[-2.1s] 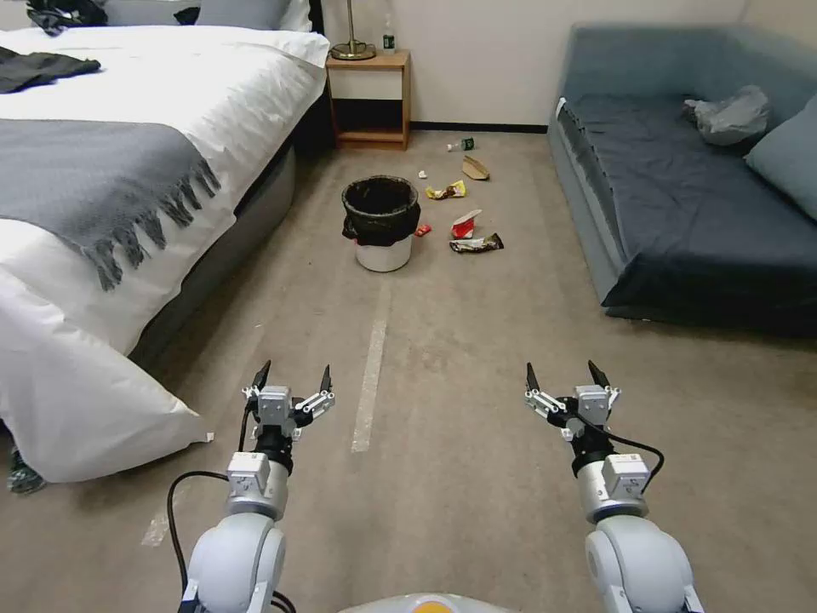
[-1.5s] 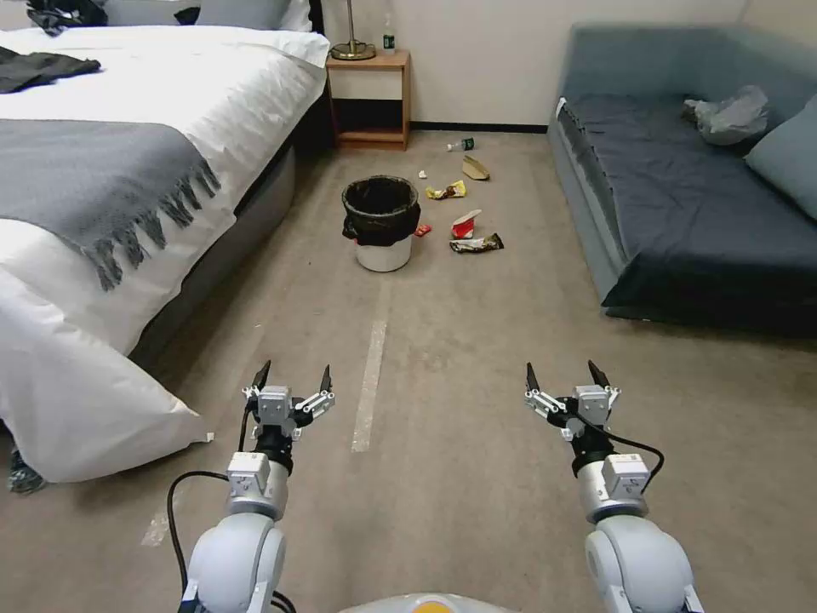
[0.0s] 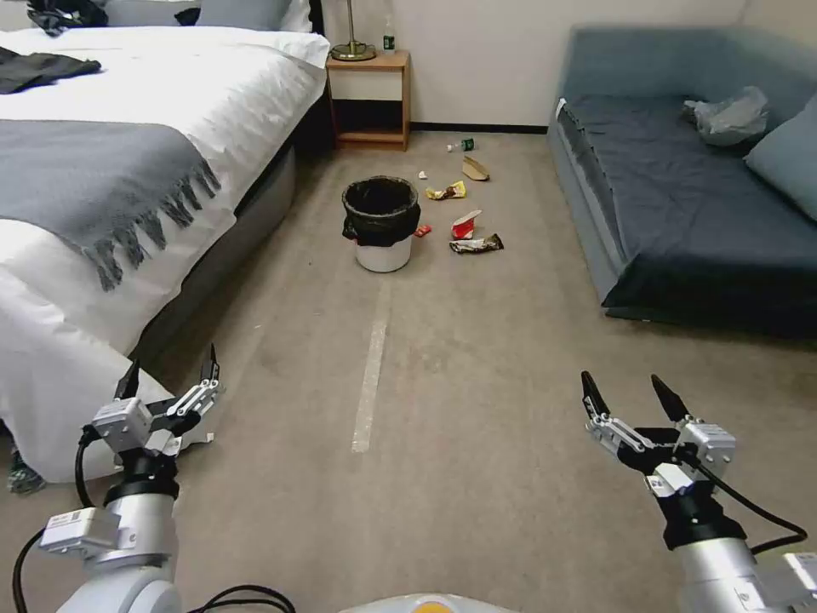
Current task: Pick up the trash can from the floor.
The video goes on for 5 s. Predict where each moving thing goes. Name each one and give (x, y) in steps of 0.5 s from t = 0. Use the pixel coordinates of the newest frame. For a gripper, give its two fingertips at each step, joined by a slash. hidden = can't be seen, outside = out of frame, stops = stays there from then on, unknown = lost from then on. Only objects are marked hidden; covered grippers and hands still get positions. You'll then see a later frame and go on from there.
white trash can with black liner: (382, 223) (382, 223) (407, 223) (426, 224) (442, 224) (454, 229) (456, 245) (458, 263) (460, 288) (463, 308) (466, 331)
robot's right gripper: (656, 376)/(589, 372) (655, 377)/(587, 375) (654, 377)/(586, 376) (656, 377)/(588, 375) (658, 375)/(589, 374) (643, 380)/(578, 389) stops

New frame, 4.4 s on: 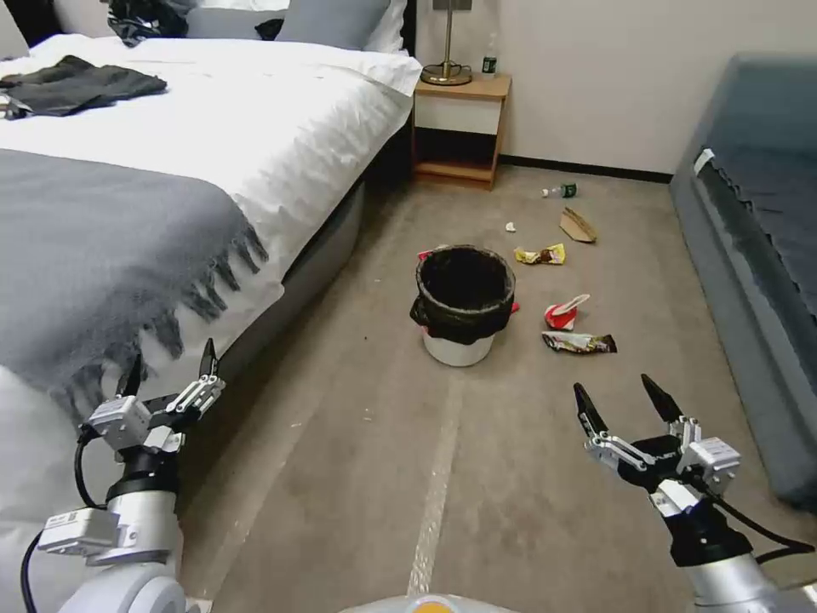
white trash can with black liner: (462, 304) (465, 326) (469, 351) (473, 372) (475, 381) stops
robot's left gripper: (138, 353)/(210, 335) (140, 354)/(211, 336) (143, 353)/(214, 335) (146, 352)/(217, 335) (162, 321)/(232, 307) (227, 251)/(286, 250) (353, 277)/(402, 274) (394, 331)/(441, 324) (389, 358)/(433, 350) (403, 357)/(444, 349) (407, 358)/(428, 355)
robot's right gripper: (646, 376)/(581, 385) (646, 377)/(580, 386) (645, 377)/(581, 386) (646, 376)/(582, 385) (634, 367)/(573, 377) (623, 352)/(564, 360) (638, 345)/(580, 350) (651, 348)/(592, 350) stops

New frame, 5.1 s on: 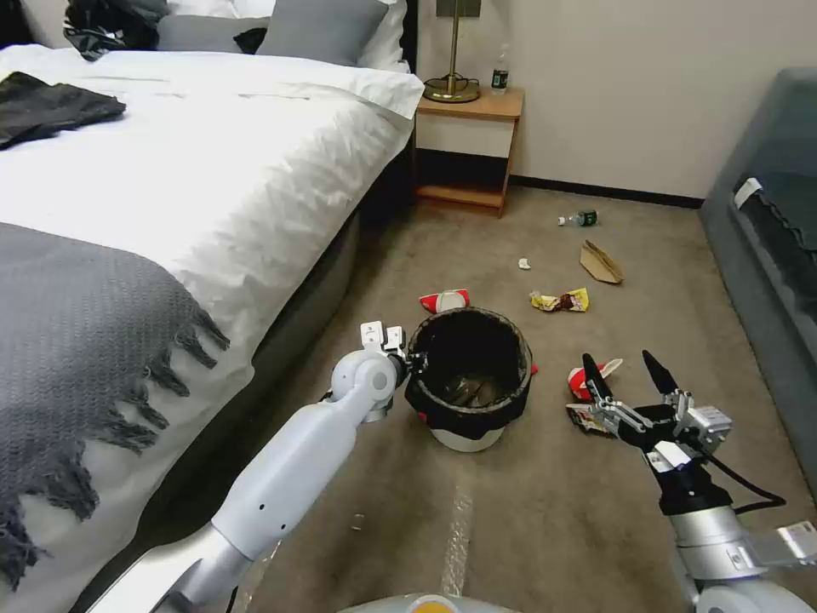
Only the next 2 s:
white trash can with black liner: (468, 378) (470, 377) (464, 369) (457, 360) (449, 350)
robot's left gripper: (411, 360)/(425, 357) (420, 355)/(421, 355) (424, 343)/(425, 343) (410, 320)/(410, 320) (384, 326)/(384, 326)

